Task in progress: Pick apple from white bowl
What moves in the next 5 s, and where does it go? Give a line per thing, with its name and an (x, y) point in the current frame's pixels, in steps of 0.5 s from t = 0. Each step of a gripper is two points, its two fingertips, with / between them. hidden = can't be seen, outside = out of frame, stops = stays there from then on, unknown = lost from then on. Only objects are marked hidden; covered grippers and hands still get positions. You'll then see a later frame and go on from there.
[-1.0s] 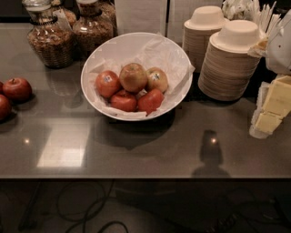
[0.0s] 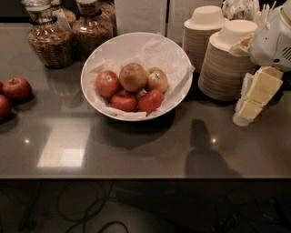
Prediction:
robot gripper with yellow fingers: (240, 122)/(231, 52) (225, 111)/(216, 43) (205, 107)/(199, 40) (177, 103)/(171, 35) (165, 100)/(159, 33) (154, 104)/(153, 40) (145, 107)/(150, 46) (140, 107)/(148, 49) (134, 107)/(143, 51) (131, 108)/(138, 55) (129, 108)/(135, 57)

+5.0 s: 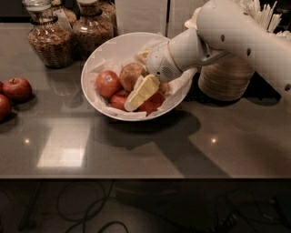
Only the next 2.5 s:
red-yellow apple: (133, 77) (134, 78) (134, 78) (134, 78) (132, 71) (135, 45)
robot gripper with yellow fingers: (129, 108)/(135, 57) (124, 98)/(130, 64) (123, 93)/(129, 67) (123, 92)/(129, 67) (121, 85)/(127, 61) (124, 62)/(131, 33)

